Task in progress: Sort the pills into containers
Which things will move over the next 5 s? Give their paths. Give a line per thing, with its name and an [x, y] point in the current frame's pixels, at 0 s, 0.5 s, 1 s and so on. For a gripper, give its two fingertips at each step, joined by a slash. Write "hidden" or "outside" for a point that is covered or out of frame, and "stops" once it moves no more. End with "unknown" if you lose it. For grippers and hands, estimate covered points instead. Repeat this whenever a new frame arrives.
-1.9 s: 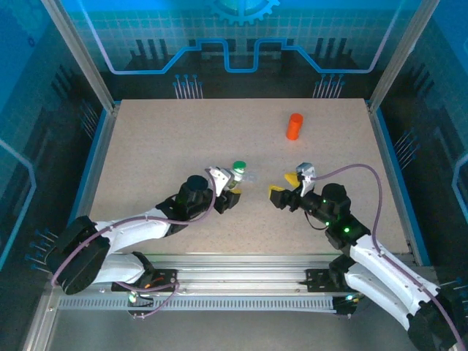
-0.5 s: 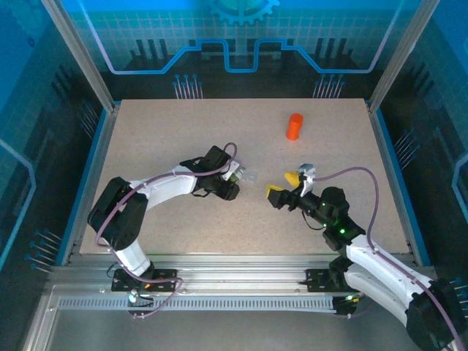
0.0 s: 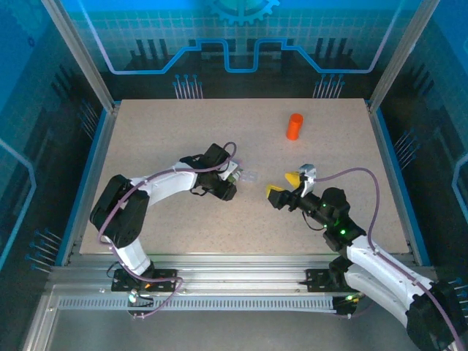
robot's left gripper: [221, 188]/[230, 194] [221, 187]/[230, 193] [220, 182]/[228, 190] [217, 178]/[225, 186] [214, 177]/[221, 186] [216, 176]/[220, 187] [215, 171]/[217, 183] [216, 171]/[219, 183] stops

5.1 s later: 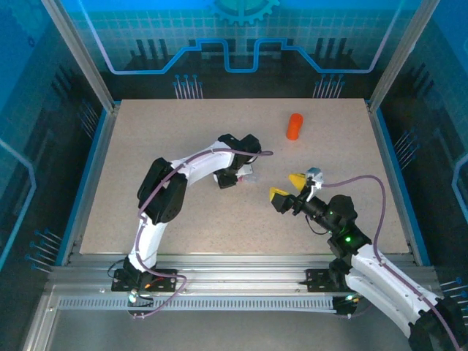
robot's left gripper: [218, 172]/[222, 184] [217, 171]/[219, 183] [221, 165]/[219, 177] [223, 160]/[219, 171] [225, 161]/[220, 172] [225, 160]/[220, 171] [223, 158]/[217, 168] [228, 155]/[222, 166] [219, 159]/[215, 170] stops

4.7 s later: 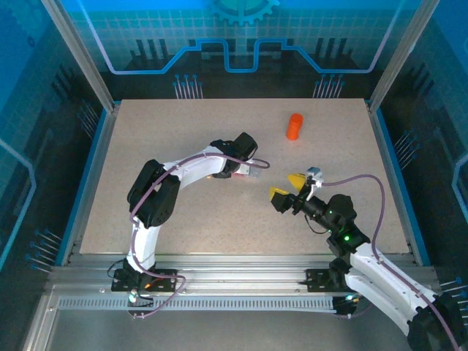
robot's left gripper: [219, 158]/[218, 170] [219, 158]/[218, 170] [217, 161]/[219, 173] [213, 160]/[219, 171] [212, 155]/[221, 164] [209, 159]/[220, 165] [216, 167]/[226, 172] [218, 161]/[228, 165] [218, 167]/[227, 171] [218, 163]/[227, 169] [212, 162]/[222, 168]
robot's right gripper: [272, 187]/[288, 176] [272, 187]/[287, 176] [272, 187]/[291, 181] [262, 175]/[281, 173] [251, 165]/[267, 163] [249, 173]/[263, 173] [249, 172]/[260, 173] [253, 172]/[261, 173] [251, 172]/[262, 174] [252, 161]/[265, 162] [253, 162]/[267, 159]

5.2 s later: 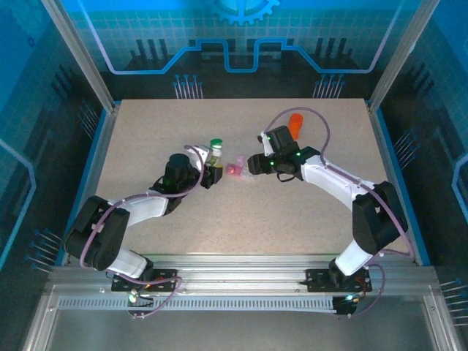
white pill bottle with green cap: [215, 152] [215, 150] [218, 151] [225, 152] [225, 152] [224, 145] [229, 152] [231, 162] hidden hidden hidden
robot's left gripper: [211, 162]/[221, 167] [214, 163]/[224, 164] [218, 164]/[227, 163] [225, 165]/[234, 165] [225, 165]/[234, 165] [222, 153]/[232, 156] [223, 156]/[230, 166] [219, 167]/[222, 179] [220, 161]/[219, 173] [224, 153]/[219, 164] [223, 153]/[218, 163]
robot's right gripper: [252, 165]/[265, 163] [250, 174]/[262, 173] [249, 171]/[260, 171] [248, 173]/[258, 173] [248, 174]/[258, 174] [252, 169]/[264, 169] [269, 181]/[282, 178] [284, 176]/[297, 176] stops

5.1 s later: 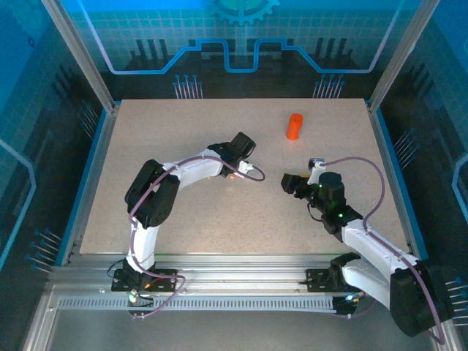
white pill bottle with green cap: hidden hidden hidden hidden hidden hidden hidden [239, 159] [240, 162] [242, 169] [249, 173]
robot's left gripper: [222, 152]/[217, 163] [215, 151]/[211, 162] [221, 155]/[218, 167] [225, 154]/[220, 165] [226, 153]/[220, 164] [221, 153]/[218, 164] [223, 163]/[226, 175] [235, 162]/[243, 172] [244, 166]/[247, 180] [247, 173]/[249, 187] [251, 179]/[252, 193]
robot's right gripper: [284, 174]/[298, 175] [283, 176]/[296, 177] [281, 177]/[294, 178] [281, 176]/[294, 178] [281, 176]/[294, 177] [280, 177]/[293, 179] [275, 181]/[286, 182] [261, 165]/[271, 157] [242, 176]/[249, 163] [238, 180]/[243, 168] [238, 184]/[243, 172]

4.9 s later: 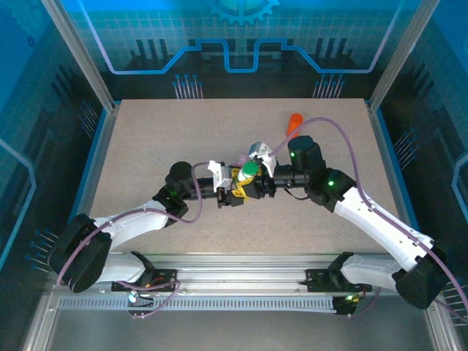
white pill bottle with green cap: [247, 174] [257, 170] [267, 166] hidden hidden hidden hidden [277, 154] stops
robot's left gripper: [250, 179]/[252, 193] [252, 177]/[254, 199] [238, 163]/[250, 191] [197, 148]/[223, 161] [188, 153]/[214, 161] [189, 156]/[214, 161] [196, 154]/[220, 158] [237, 134]/[254, 132] [262, 144]/[271, 140] [266, 148]/[275, 145] [268, 149]/[276, 146]
robot's right gripper: [238, 184]/[242, 172] [240, 185]/[245, 173] [253, 168]/[263, 159] [265, 172]/[277, 168] [274, 157]/[286, 156] [270, 148]/[282, 148] [269, 148]/[285, 149] [290, 132]/[304, 134] [283, 135]/[291, 137] [282, 142]/[288, 143] [283, 146]/[289, 147]

